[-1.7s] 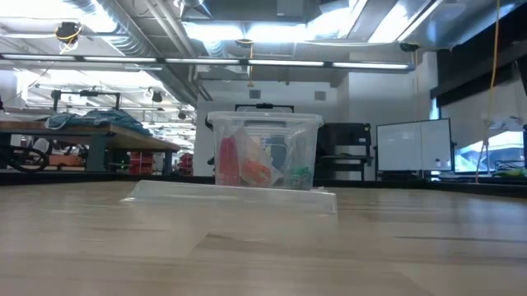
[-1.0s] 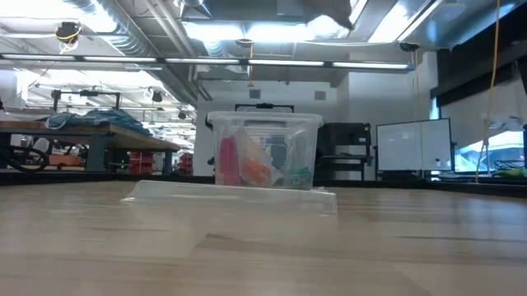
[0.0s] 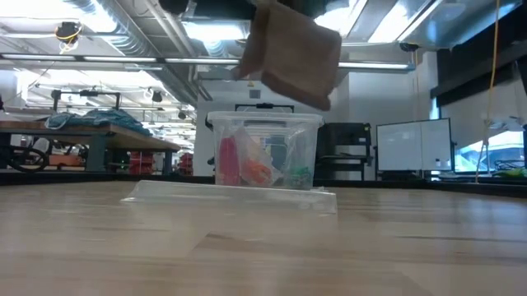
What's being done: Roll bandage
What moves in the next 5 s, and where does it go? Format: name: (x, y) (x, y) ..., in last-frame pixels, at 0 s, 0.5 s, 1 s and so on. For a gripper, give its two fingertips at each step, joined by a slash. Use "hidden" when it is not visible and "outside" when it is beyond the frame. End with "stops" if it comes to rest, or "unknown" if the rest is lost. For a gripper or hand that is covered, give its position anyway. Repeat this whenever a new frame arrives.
brown elastic bandage: (295, 53) (294, 56) (292, 60) (296, 57) (309, 43) (333, 26) (349, 15) (358, 7) (368, 23) (370, 63) (368, 100)
robot's left gripper: (261, 16)/(261, 16) (260, 19)/(260, 19) (260, 17)/(260, 17) outside outside outside outside outside outside outside outside
robot's right gripper: (250, 41)/(261, 62) outside/(283, 28) outside/(370, 6) (364, 37)/(352, 61) outside/(339, 7) outside outside outside outside outside/(387, 24) outside

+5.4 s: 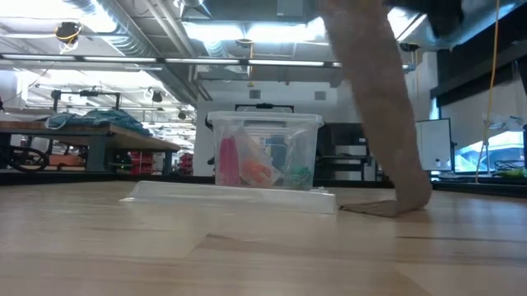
brown elastic bandage: (375, 99) (368, 99) (368, 99) (366, 93) (376, 93) (379, 94) (420, 87) hidden hidden hidden (310, 5)
robot's right gripper: outside/(386, 3) (379, 9)/(364, 39) (349, 4)/(339, 36) outside/(318, 3) (324, 8)/(323, 9) (325, 16)/(325, 16) outside outside outside outside (279, 9)/(287, 25)

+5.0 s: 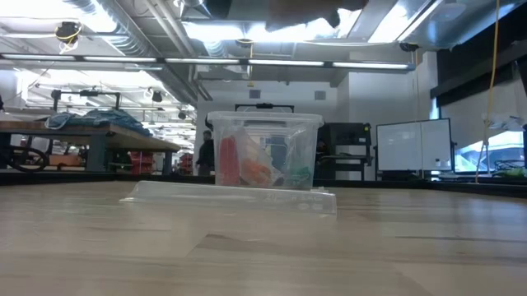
brown elastic bandage: (309, 4) (329, 24) (338, 31) (340, 29) (341, 24) (342, 20) (342, 23) (338, 40) (323, 84) (317, 77) (310, 77)
robot's left gripper: outside (307, 4)/(307, 4) (306, 17)/(306, 17) (309, 12)/(309, 12) outside (298, 5)/(298, 5) (298, 6)/(298, 6) (296, 15)/(296, 15) (295, 21)/(295, 21) outside outside
robot's right gripper: (278, 6)/(285, 22) (305, 48)/(315, 60) (297, 50)/(306, 63) (311, 29)/(318, 41) (325, 71)/(331, 79) (305, 49)/(315, 64) (305, 50)/(315, 65) outside/(318, 18) (311, 15)/(320, 32) outside/(348, 11) (406, 9)/(397, 36)

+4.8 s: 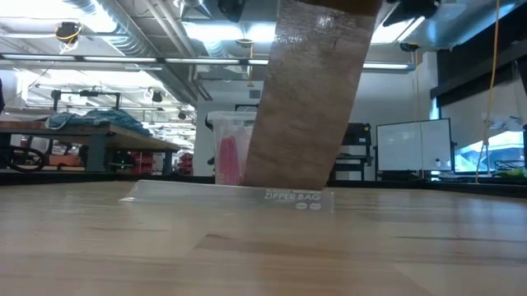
brown elastic bandage: (310, 77) (312, 76) (329, 80) (344, 84) (354, 82) (358, 74) hidden hidden hidden (350, 15) (338, 56)
robot's left gripper: outside outside outside outside outside outside outside outside outside outside (306, 31)/(306, 31)
robot's right gripper: (387, 1)/(383, 25) (420, 53)/(408, 74) outside/(358, 26) (351, 6)/(346, 17) (351, 4)/(351, 4) outside outside outside outside outside (304, 34)/(307, 51)

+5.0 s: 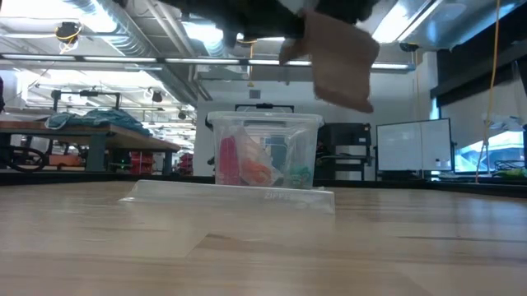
brown elastic bandage: (338, 56) (328, 82) (333, 79) (327, 80) (324, 83) (326, 78) (329, 73) (339, 67) (347, 57) (351, 40) (355, 23)
robot's left gripper: (306, 31)/(306, 31) (298, 58)/(298, 58) (298, 58)/(298, 58) (298, 55)/(298, 55) (299, 53)/(299, 53) (299, 52)/(299, 52) (302, 45)/(302, 45) (304, 40)/(304, 40) (304, 40)/(304, 40) (303, 37)/(303, 37) (305, 25)/(305, 25)
robot's right gripper: (304, 34)/(307, 51) (308, 47)/(311, 69) (318, 35)/(319, 60) (332, 5)/(331, 37) outside/(386, 12) (430, 91)/(409, 109) (362, 80)/(358, 98) (352, 58)/(346, 68) outside outside (336, 12)/(337, 18)

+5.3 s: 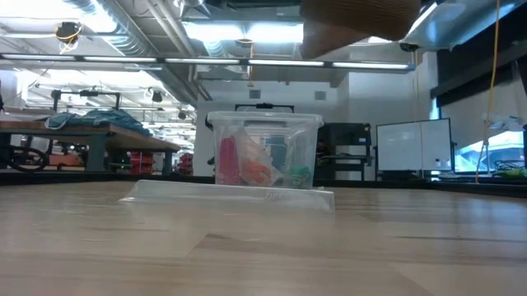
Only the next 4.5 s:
brown elastic bandage: (357, 13) (355, 28) (355, 38) (345, 83) (350, 75) (360, 55) (371, 35) hidden hidden hidden
robot's left gripper: (311, 1)/(311, 1) (311, 11)/(311, 11) (310, 17)/(310, 17) (308, 26)/(308, 26) outside outside outside outside outside outside
robot's right gripper: (336, 19)/(338, 33) (330, 33)/(336, 57) (339, 31)/(345, 55) (358, 53)/(366, 82) outside/(383, 27) outside/(381, 14) outside/(350, 16) (353, 1)/(351, 4) (350, 12)/(350, 12) outside

